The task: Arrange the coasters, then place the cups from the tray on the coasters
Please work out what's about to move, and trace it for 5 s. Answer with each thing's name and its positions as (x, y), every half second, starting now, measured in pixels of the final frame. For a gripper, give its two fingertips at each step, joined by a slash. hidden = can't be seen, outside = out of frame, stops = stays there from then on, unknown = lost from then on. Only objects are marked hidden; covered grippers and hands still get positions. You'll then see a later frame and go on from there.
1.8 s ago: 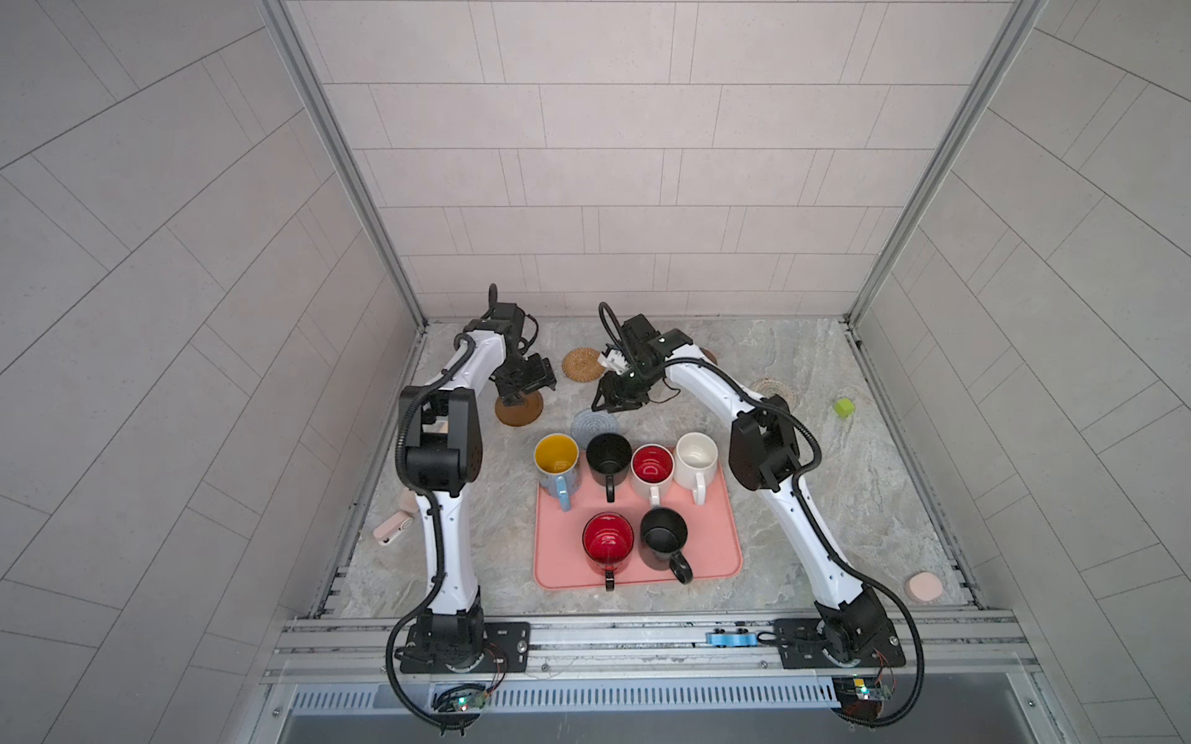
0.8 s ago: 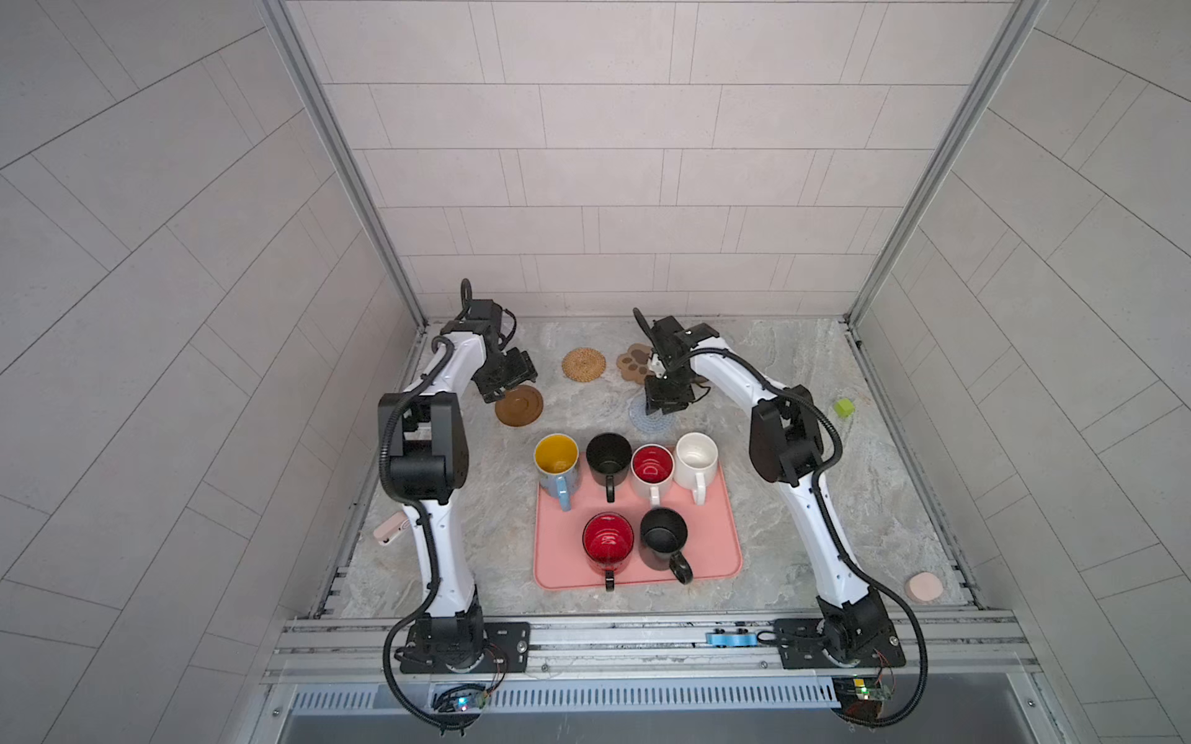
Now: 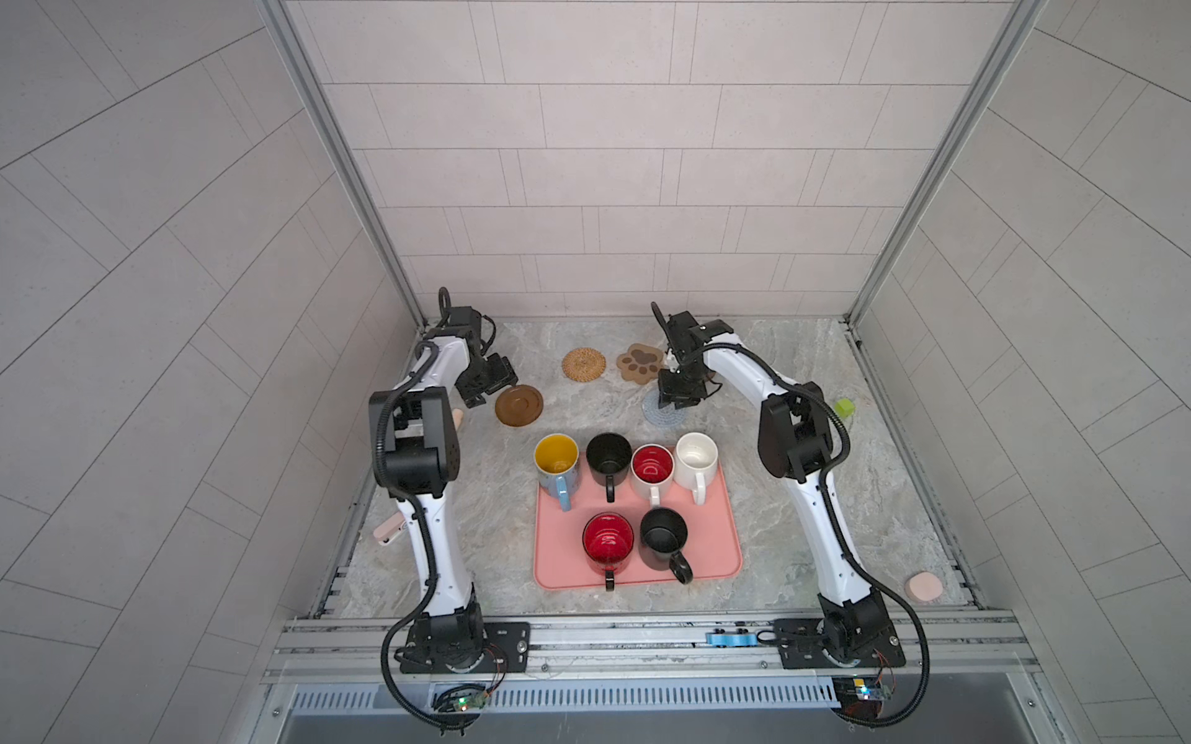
dark brown round wooden coaster: (519, 405) (519, 405) (526, 404) (540, 400) (552, 399) (555, 400) (555, 400) (556, 400) (565, 403) (574, 406) (579, 407)
left gripper: (510, 387)/(517, 379) (509, 398)/(516, 390) (513, 403)/(520, 395) (526, 407)/(533, 400) (537, 409)/(544, 402) (531, 397)/(539, 389) (530, 387)/(538, 380) (538, 386)/(545, 379) (547, 393)/(555, 386) (556, 400)/(564, 392) (562, 401)/(570, 393)

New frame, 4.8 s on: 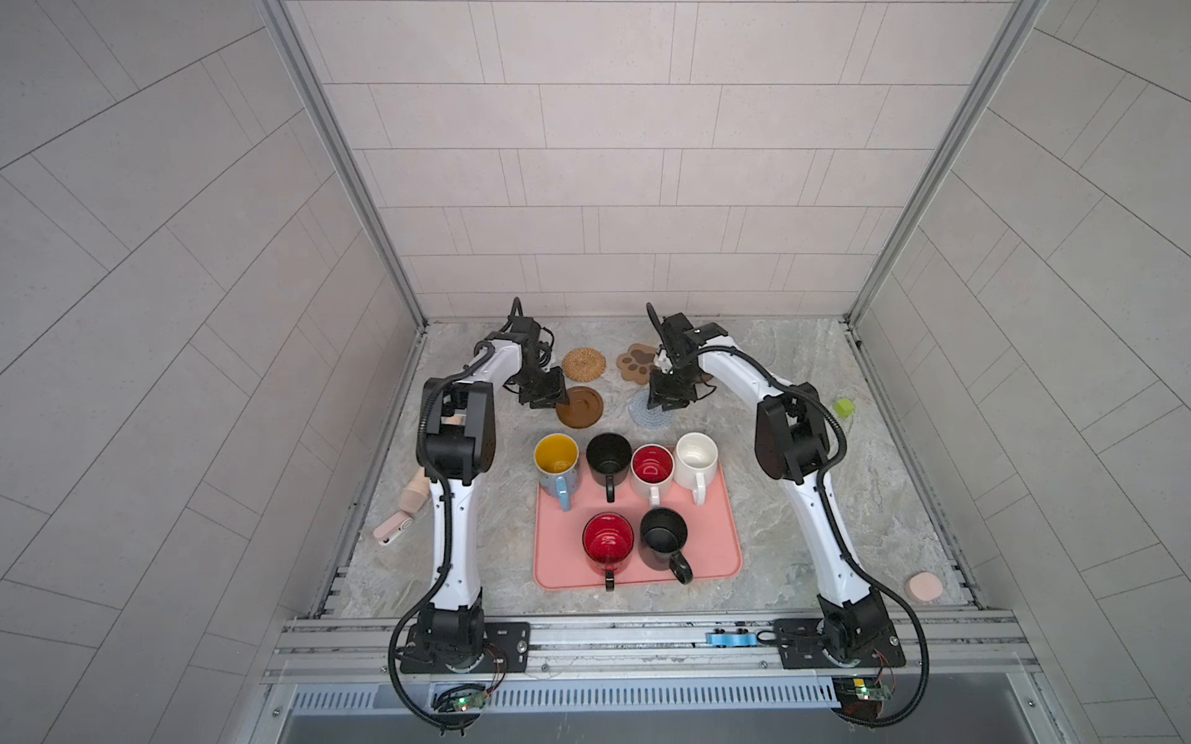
left gripper: (562, 404)/(569, 396) (563, 396)/(570, 388) (564, 388)/(571, 381) (566, 384)/(573, 378) (568, 383)/(575, 378) (573, 381)/(580, 374) (577, 381)/(584, 374) (577, 381)/(584, 374) (579, 384)/(586, 376) (579, 380)/(586, 373) (567, 371)/(575, 363)
right gripper: (648, 404)/(655, 409) (645, 403)/(653, 408) (643, 402)/(650, 408) (641, 399)/(648, 405) (640, 396)/(648, 402) (657, 386)/(665, 391) (663, 385)/(670, 391) (667, 383)/(675, 389) (676, 380)/(684, 385) (697, 372)/(705, 377) (732, 373)/(740, 379)

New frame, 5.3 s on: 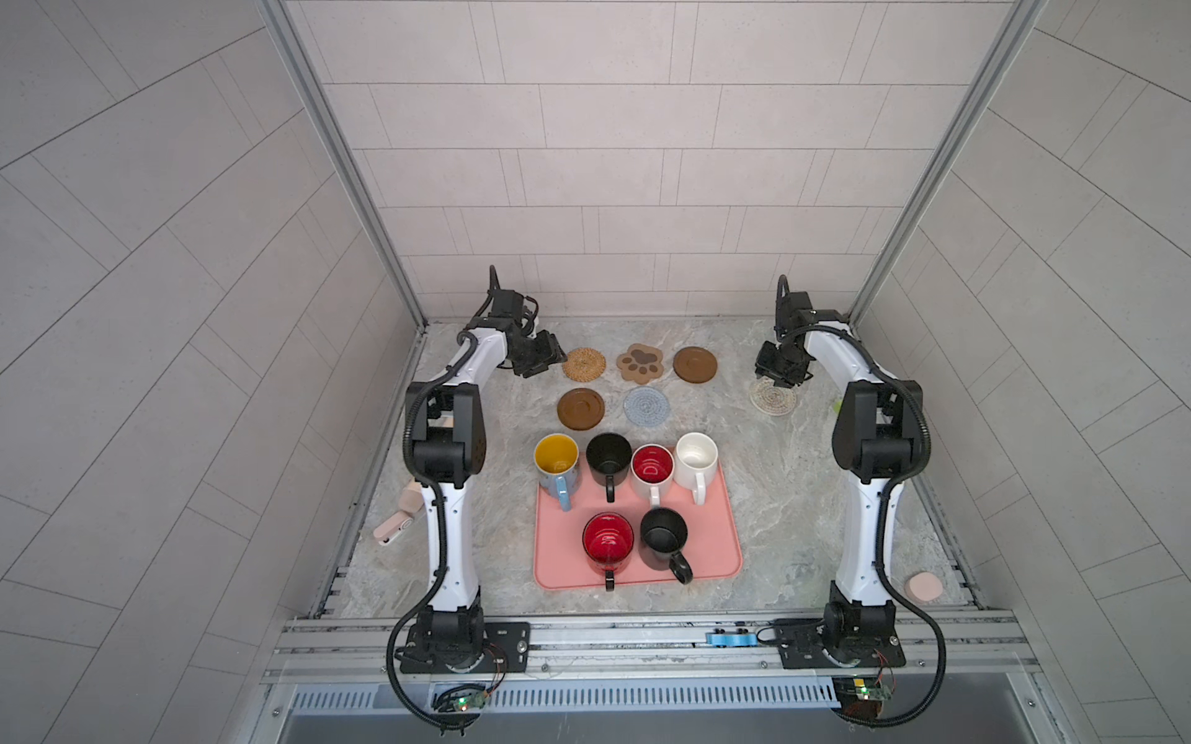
cream woven round coaster: (774, 396) (766, 403) (758, 410) (750, 417) (711, 415) (700, 411) stops
right gripper: (756, 376)/(763, 381) (748, 385)/(755, 391) (739, 394)/(747, 400) (731, 404)/(739, 409) (696, 400)/(704, 405) (687, 394)/(694, 400) (687, 394)/(694, 400) (689, 394)/(696, 400) (689, 394)/(696, 400) (687, 387)/(694, 392) (685, 379)/(693, 384)

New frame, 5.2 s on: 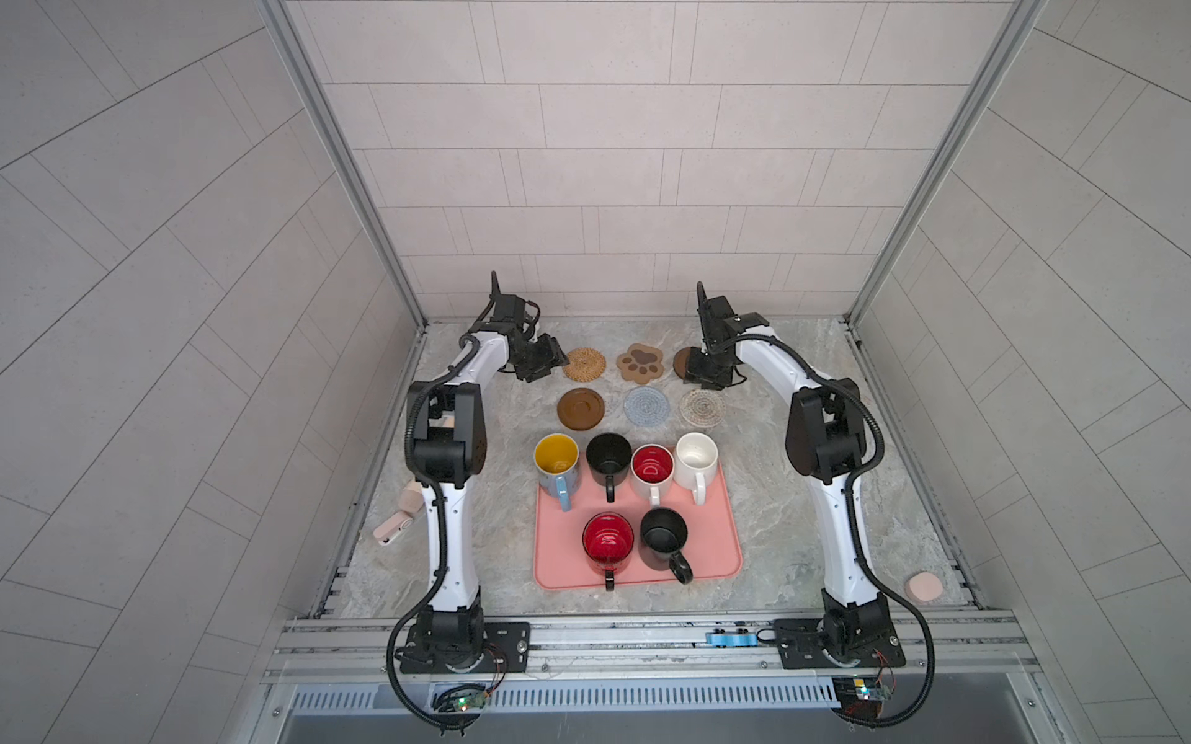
left gripper: (562, 368)/(569, 361) (562, 363)/(569, 356) (562, 363)/(569, 355) (562, 363)/(569, 355) (558, 355)/(565, 347) (547, 351)/(552, 342) (535, 369)/(538, 359) (527, 391)/(531, 380) (523, 395)/(526, 383) (519, 404)/(523, 391) (517, 416)/(521, 403)
right gripper: (685, 376)/(692, 381) (659, 381)/(667, 386) (648, 384)/(655, 390) (645, 384)/(652, 390) (657, 370)/(664, 376) (690, 358)/(696, 366) (724, 386)/(730, 397) (736, 428)/(742, 439) (727, 451)/(732, 462) (708, 469)/(716, 478) (692, 482)/(704, 487)

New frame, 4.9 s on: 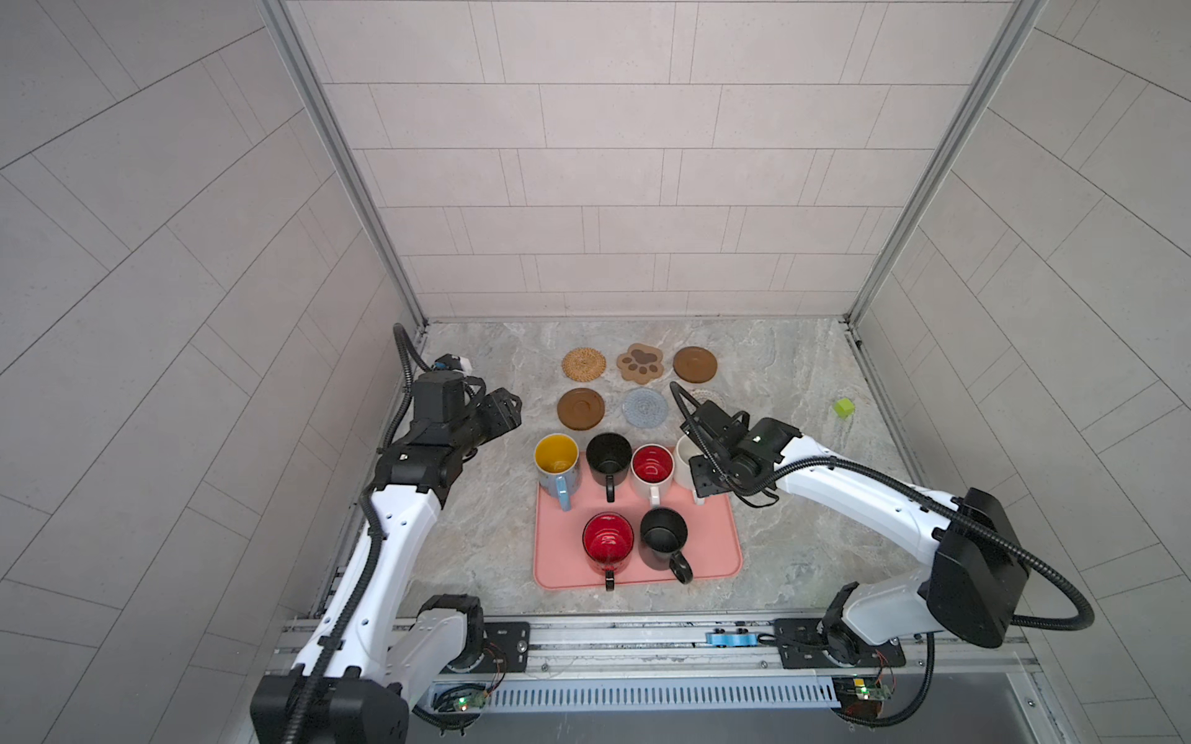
plain white mug: (696, 461) (696, 461) (697, 461) (698, 461) (699, 461) (701, 458) (697, 438) (698, 405) (702, 373) (695, 353) (695, 348)
right gripper: (692, 482)/(703, 487) (689, 485)/(705, 487) (692, 485)/(707, 486) (697, 485)/(707, 484) (702, 484)/(711, 482) (708, 480)/(716, 477) (708, 461)/(715, 458) (710, 426)/(717, 422) (715, 390)/(722, 386) (708, 370)/(716, 366) (709, 363)/(717, 360)

